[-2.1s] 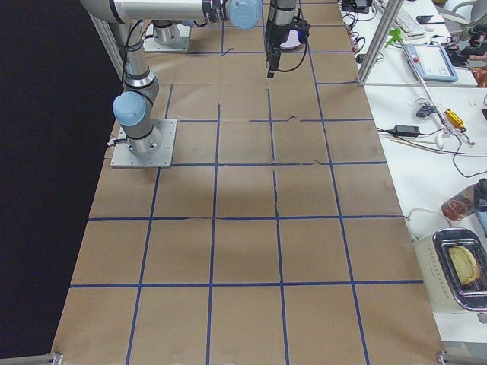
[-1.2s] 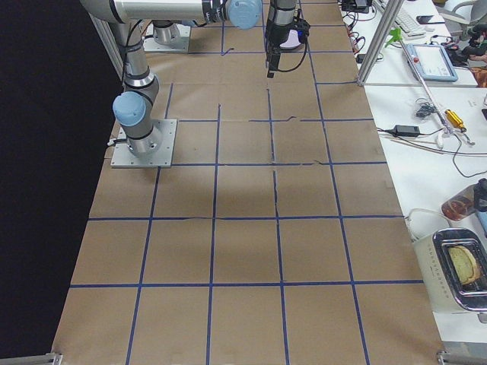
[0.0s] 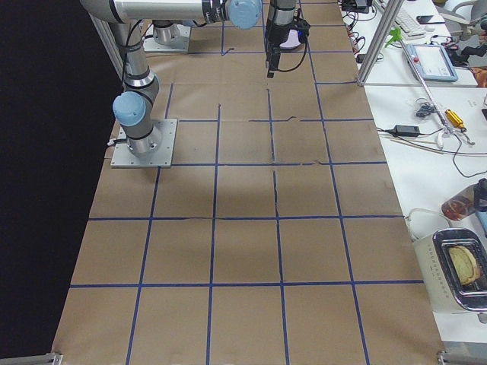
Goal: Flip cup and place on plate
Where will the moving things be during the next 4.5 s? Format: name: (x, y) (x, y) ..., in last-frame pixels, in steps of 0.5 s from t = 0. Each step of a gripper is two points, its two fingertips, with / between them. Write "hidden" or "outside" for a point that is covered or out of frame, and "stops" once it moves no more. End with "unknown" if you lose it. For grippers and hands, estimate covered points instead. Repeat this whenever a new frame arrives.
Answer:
robot's left gripper: outside outside outside outside (281, 1)/(281, 2) (279, 21)/(279, 22) (278, 26)/(277, 27) (276, 10)/(274, 18) outside outside

